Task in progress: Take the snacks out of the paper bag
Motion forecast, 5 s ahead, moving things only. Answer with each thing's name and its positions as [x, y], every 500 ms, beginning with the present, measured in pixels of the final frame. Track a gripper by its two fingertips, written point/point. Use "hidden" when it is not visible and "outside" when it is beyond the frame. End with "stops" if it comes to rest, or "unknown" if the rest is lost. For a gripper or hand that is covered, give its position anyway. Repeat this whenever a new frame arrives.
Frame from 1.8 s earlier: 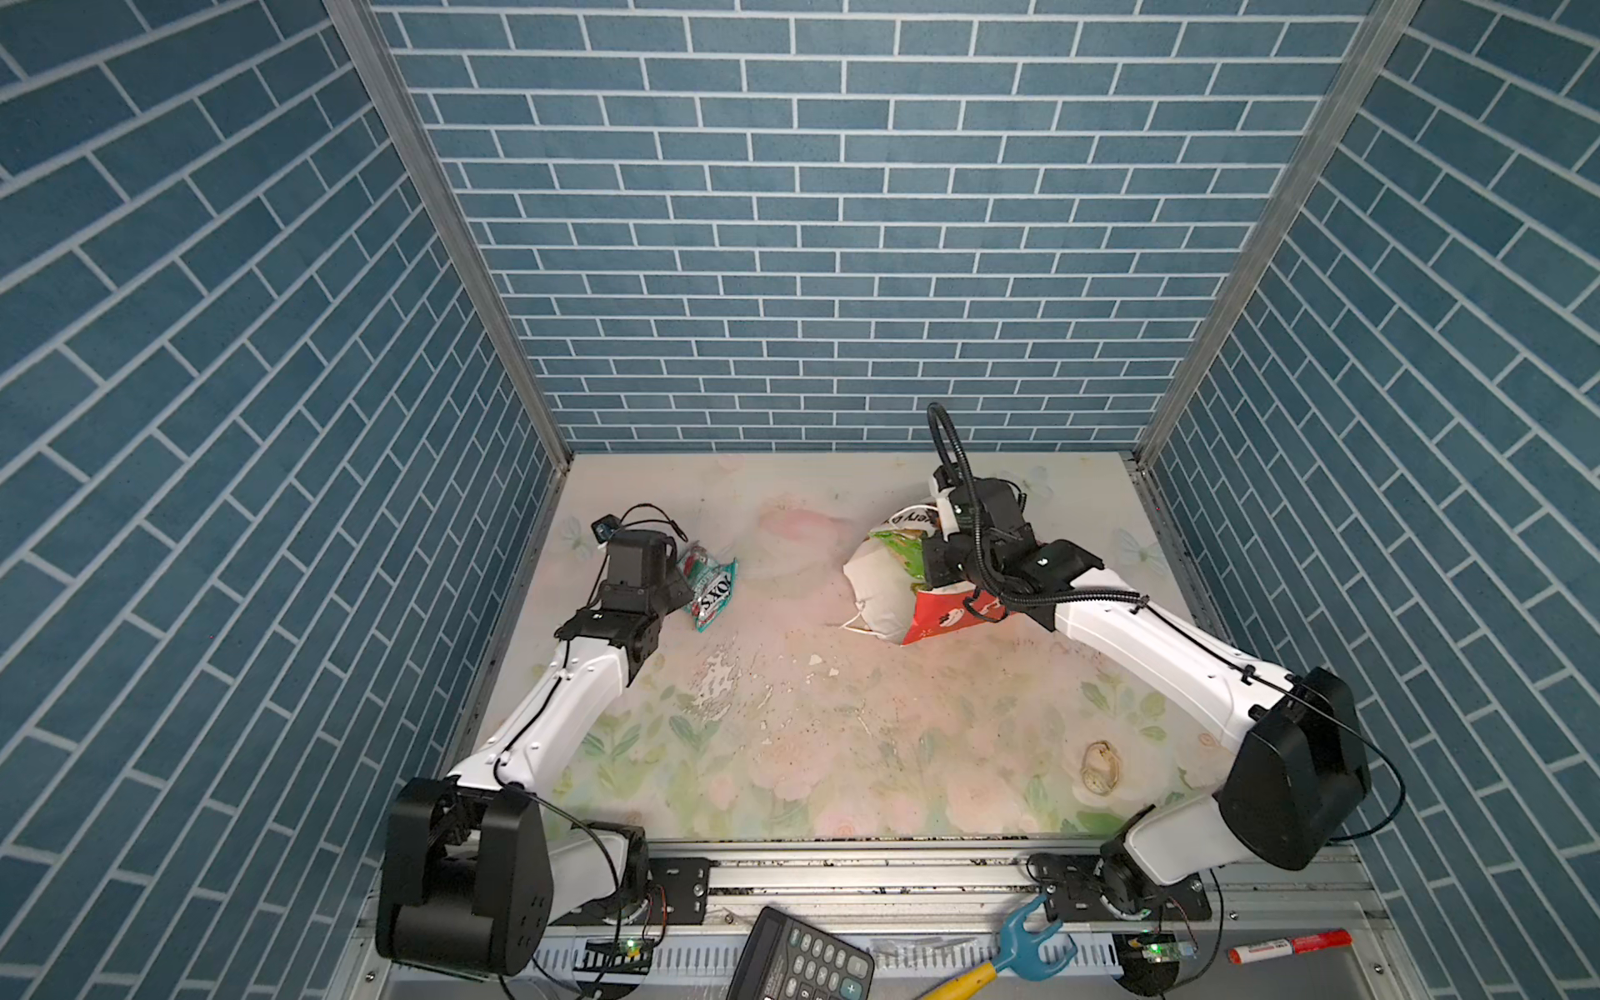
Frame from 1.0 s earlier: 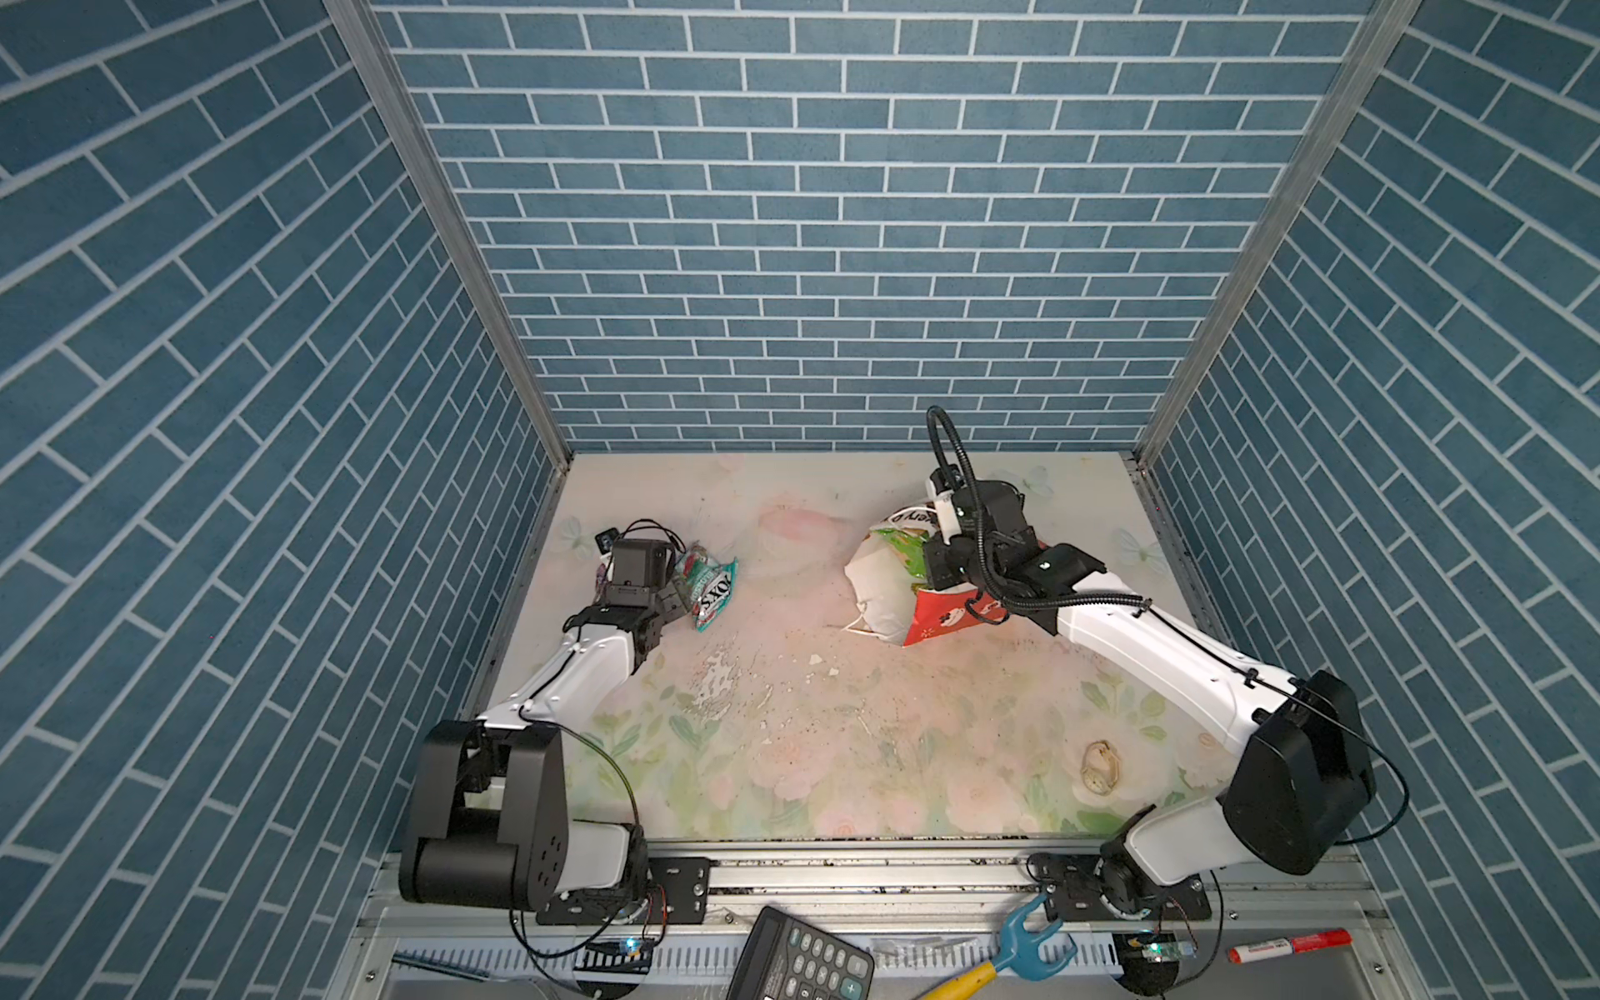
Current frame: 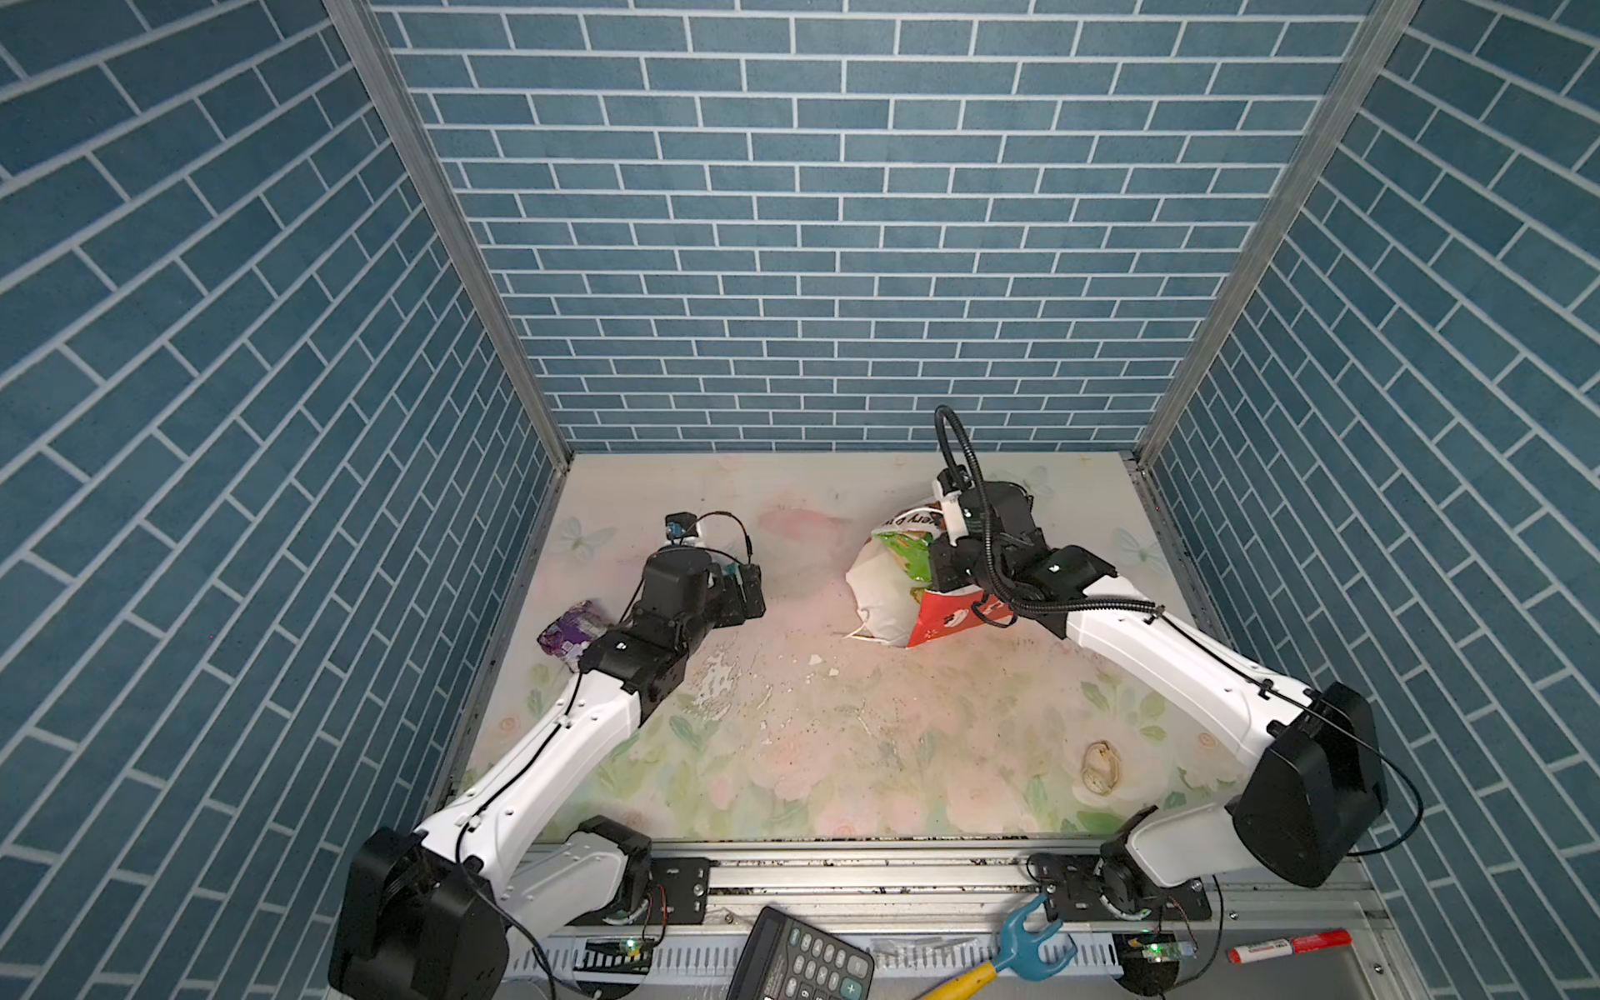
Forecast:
robot's left gripper: [698, 580]/[759, 571] [756, 585]/[812, 586] [831, 561]/[874, 563] [870, 569]/[901, 570] [880, 572]/[916, 567] [883, 573]/[921, 561] [886, 549]/[926, 532] [876, 554]/[917, 537] [885, 555]/[922, 533] stops

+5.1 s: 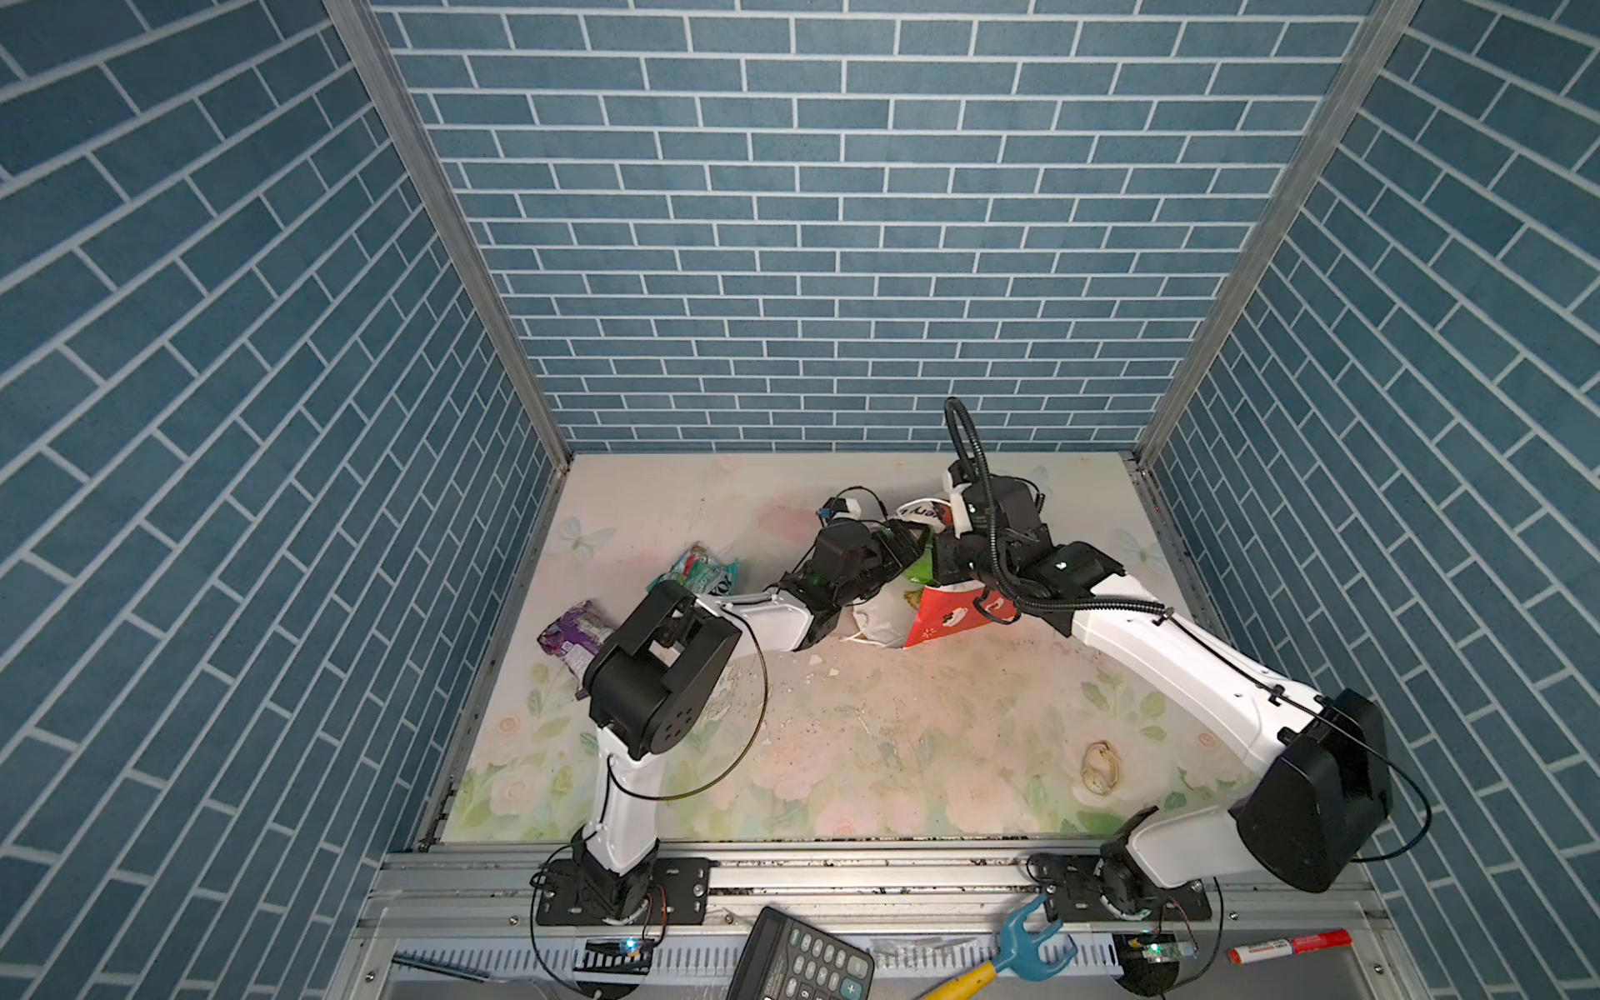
robot's left gripper: [893, 557]/[925, 528] [902, 550]/[922, 531] [912, 544]/[916, 540] [914, 543]/[914, 542] [911, 547]/[912, 547] [906, 549]/[907, 549] [901, 552]/[901, 552] stops

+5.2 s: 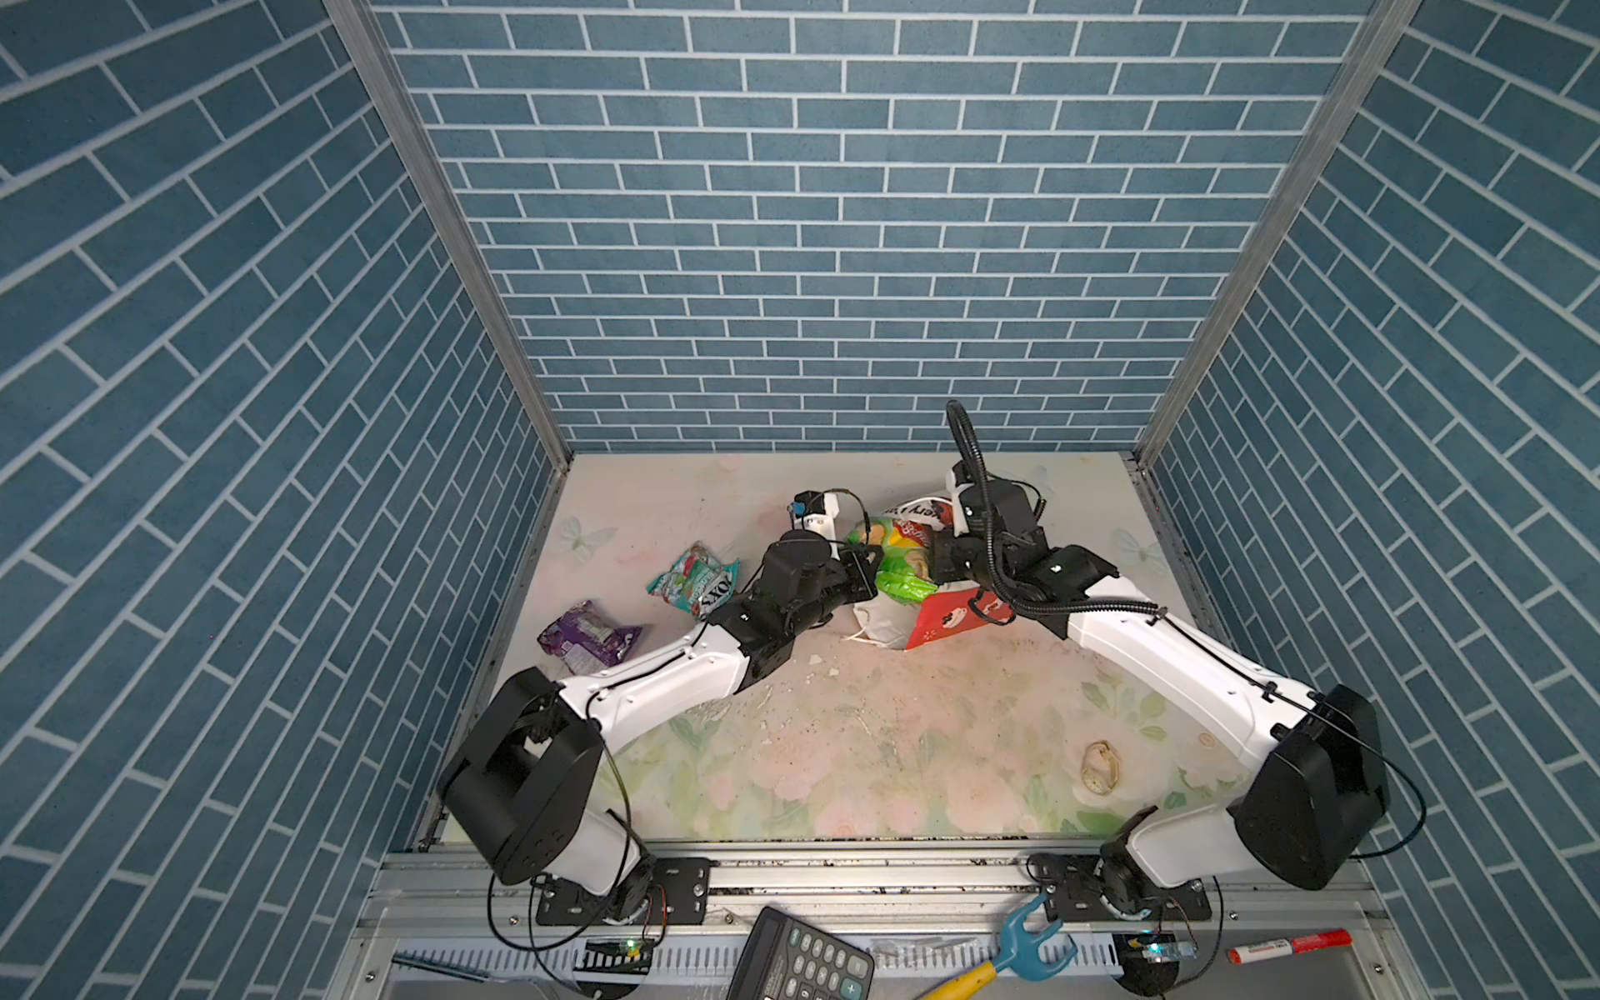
green snack bag: [895, 560] [867, 554] [821, 540] [756, 526] [699, 540] [645, 576] [659, 643] [685, 657] [690, 657] [687, 650] [685, 640]
robot's left gripper: [881, 551]/[882, 551] [858, 544]/[858, 544] [815, 530]/[816, 529] [735, 518]/[736, 518] [678, 529]/[678, 529] [643, 562]/[644, 562] [648, 614]/[649, 614] [673, 613]/[687, 613] [675, 578]/[743, 577] [684, 601]/[749, 597] [766, 607]/[824, 621]
robot's right gripper: [936, 538]/[938, 538] [937, 539]/[939, 539] [940, 544]/[942, 543] [949, 545]/[951, 545] stops

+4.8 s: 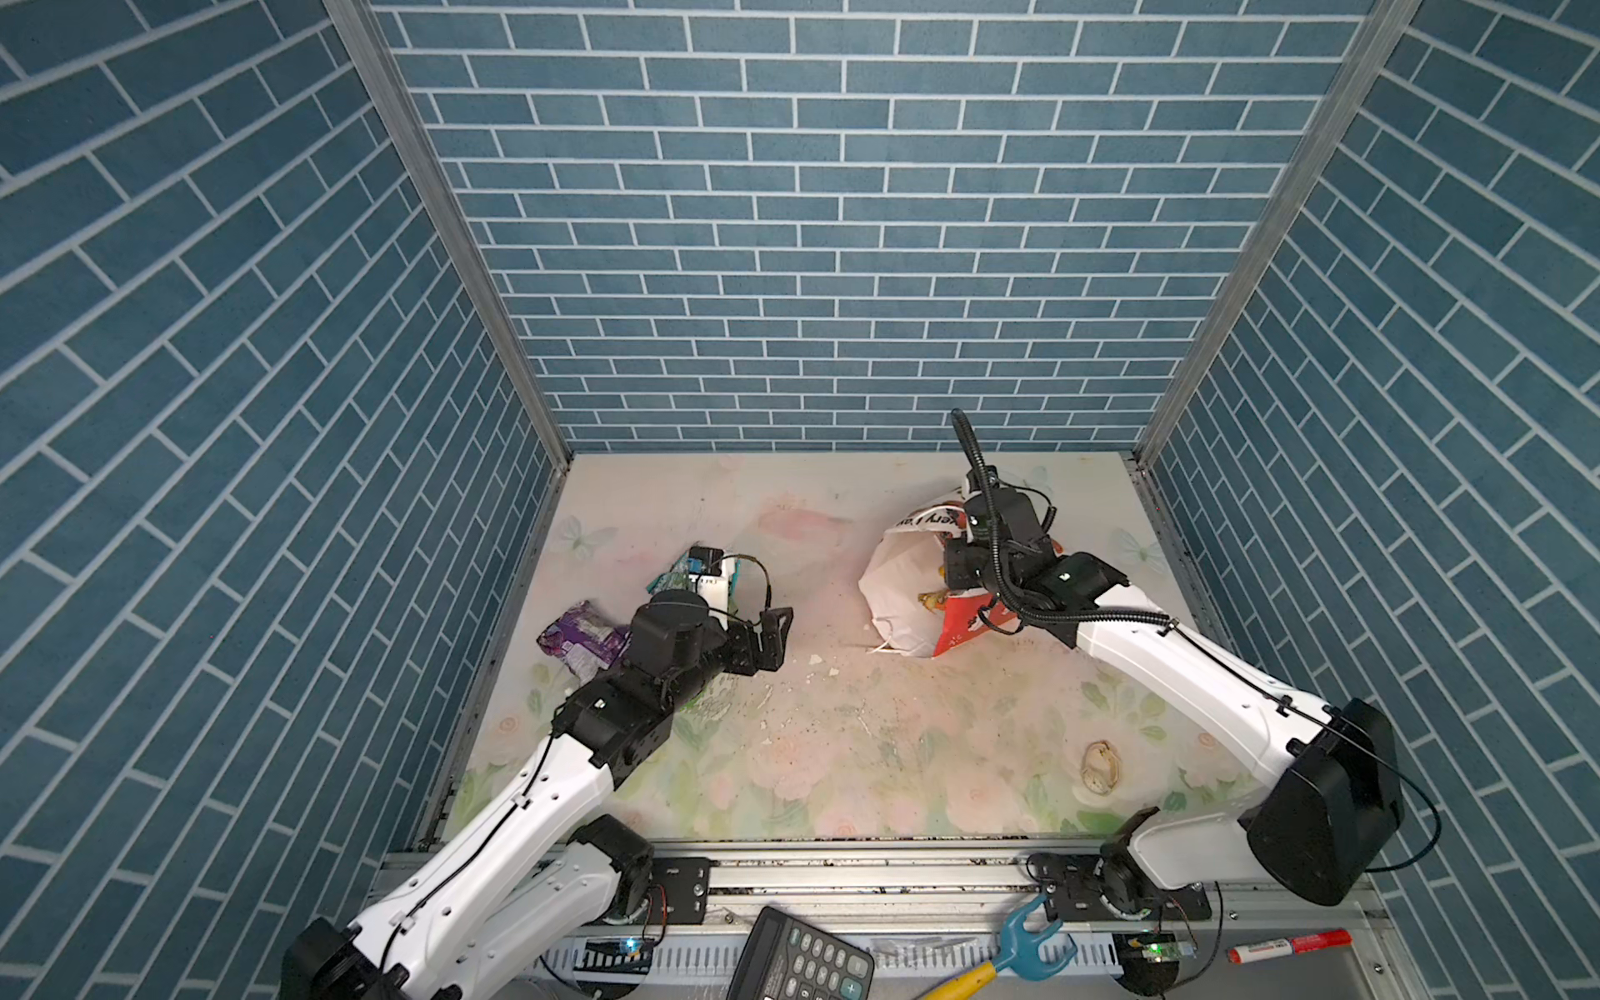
robot's left gripper: [731, 607]/[791, 614] [811, 606]/[865, 623] [869, 595]/[907, 614] [910, 614]/[940, 641] [927, 612]/[948, 629] [928, 608]/[942, 617] [937, 605]/[955, 618] [944, 596]/[970, 614] [935, 596]/[973, 626] [947, 595]/[975, 616] [954, 599]/[966, 607]

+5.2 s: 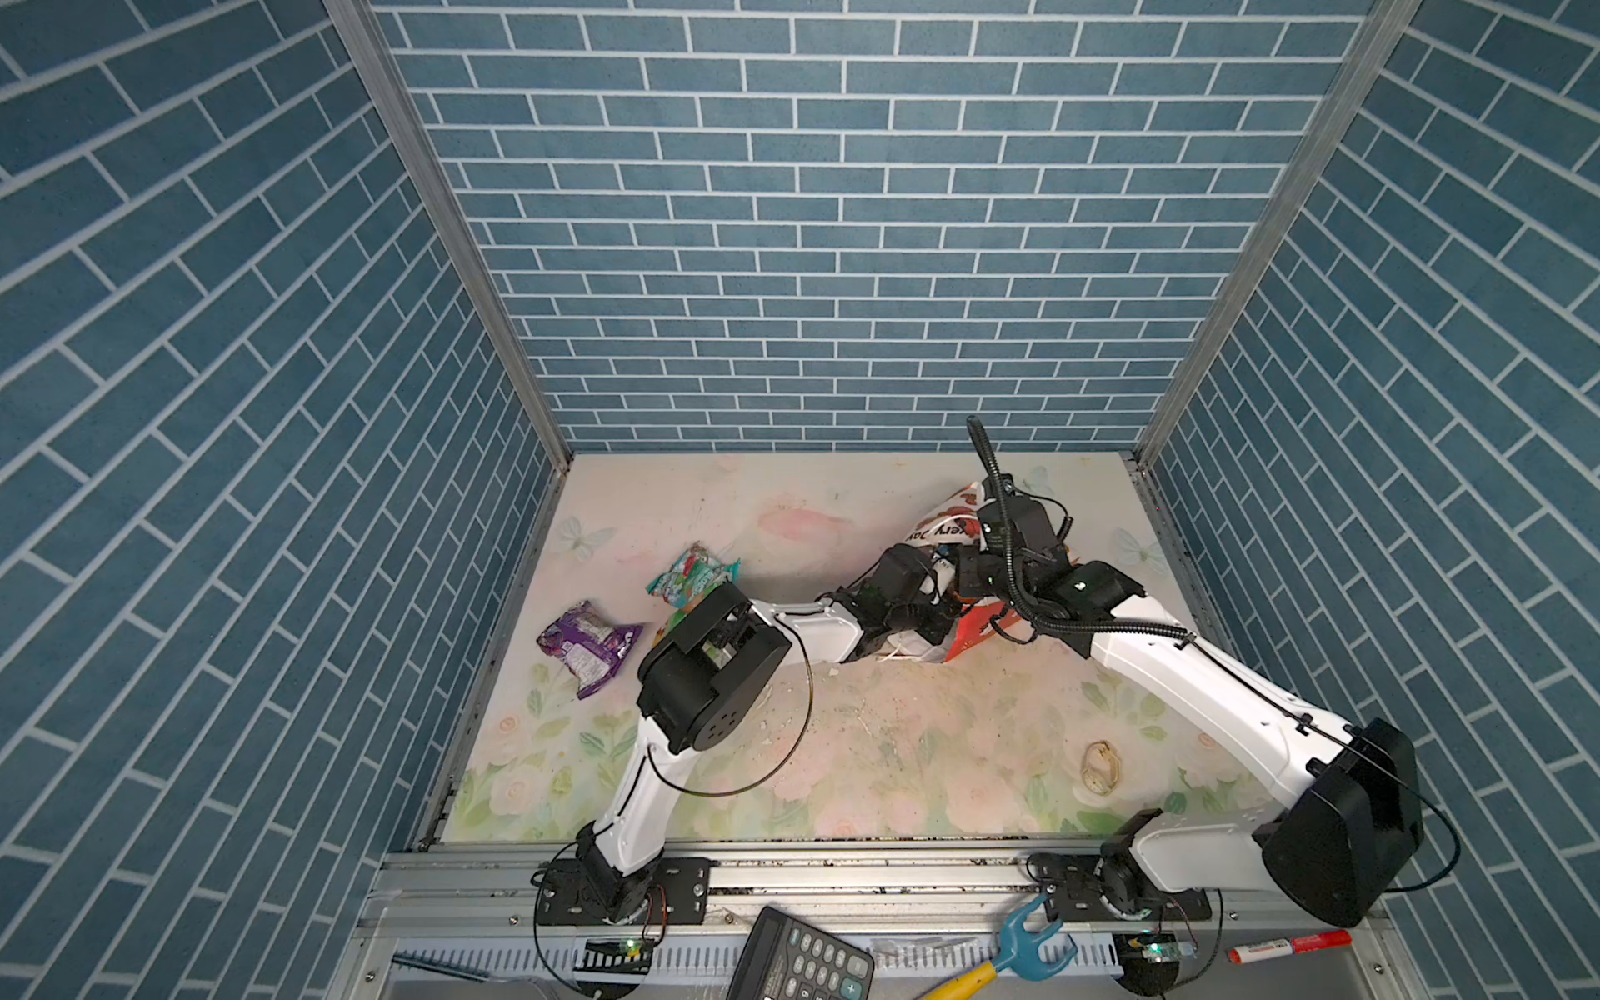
orange snack packet: [950, 592] [950, 592] [950, 592] [950, 592] [949, 592] [946, 591] [943, 588] [939, 584] [935, 580] [927, 574] [919, 569]
robot's left gripper: [956, 601]/[962, 605] [952, 602]/[955, 605] [947, 603]/[950, 605] [941, 605]/[944, 607] [938, 606]/[941, 609] [936, 603]/[939, 605] [929, 603]/[932, 605] [921, 600]/[925, 603] [918, 589]/[922, 592] [904, 583]/[908, 585] [895, 582]/[899, 585]

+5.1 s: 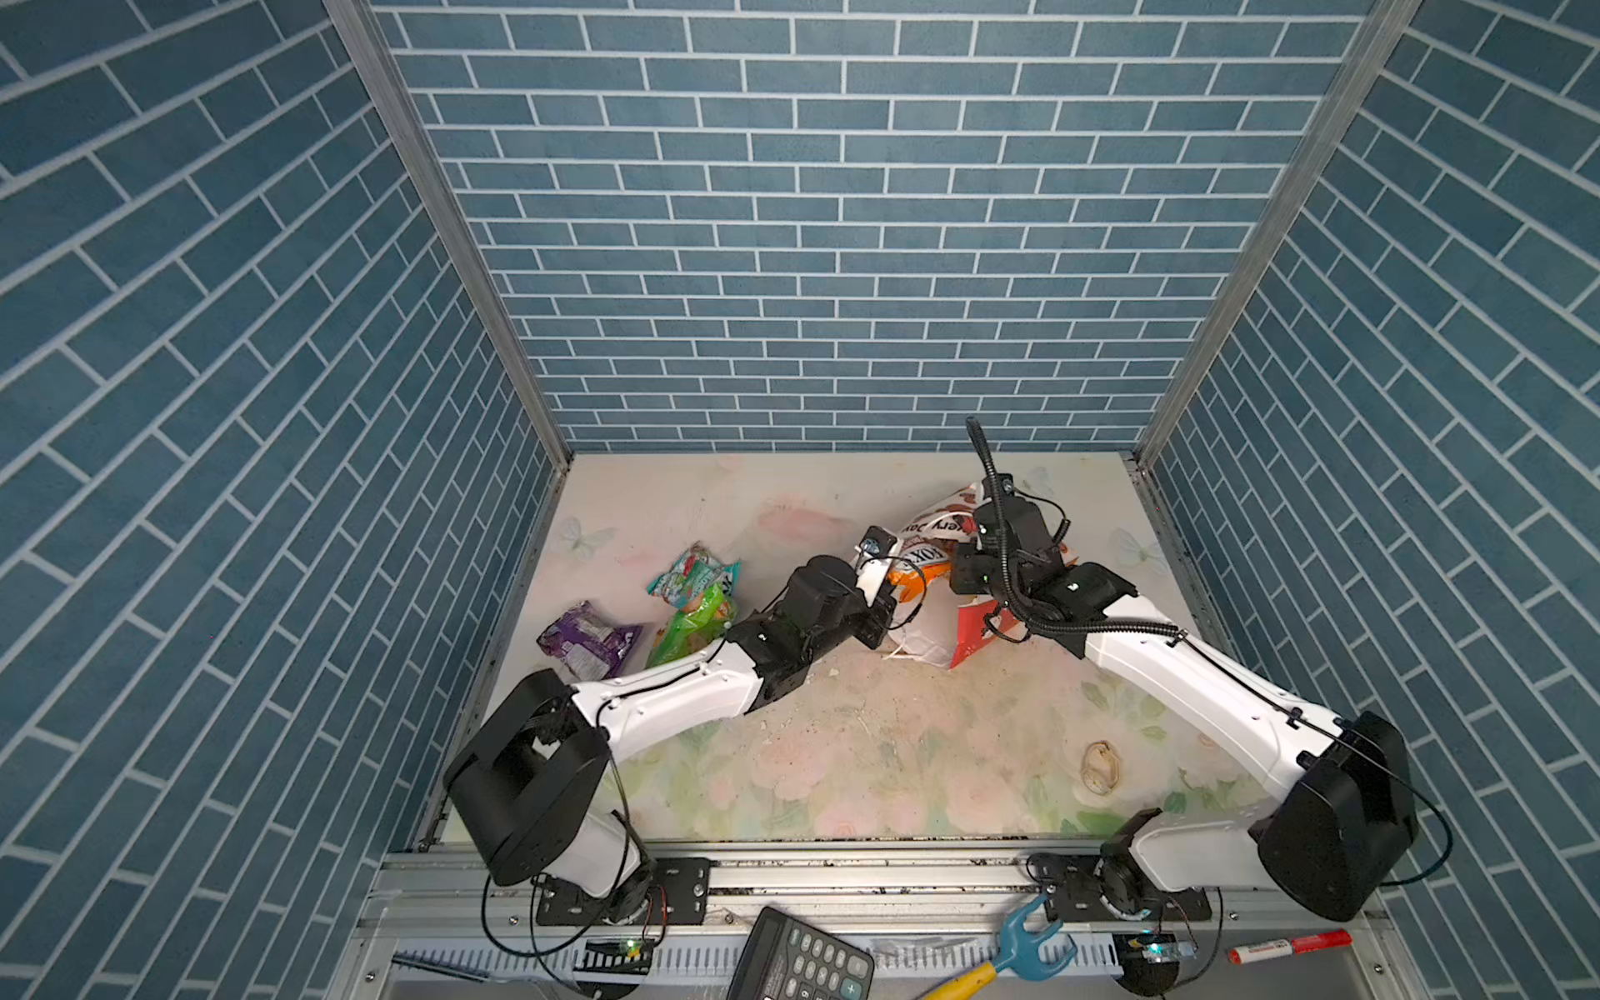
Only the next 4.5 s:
green snack bag: [690, 632] [687, 634] [685, 635] [683, 637] [674, 647] [664, 661] [652, 675] stops
orange snack packet: [917, 567] [907, 558] [898, 552] [875, 550] [820, 548] [744, 552] [665, 557] [660, 532] [641, 493] [649, 505]
robot's left gripper: [893, 579]/[897, 582] [878, 560]/[883, 563] [873, 566]/[877, 568] [854, 562]/[858, 565] [798, 568]/[803, 570] [725, 574]/[730, 574] [657, 585]/[662, 584] [655, 548]/[660, 547] [632, 516]/[636, 515] [640, 501]/[644, 500]

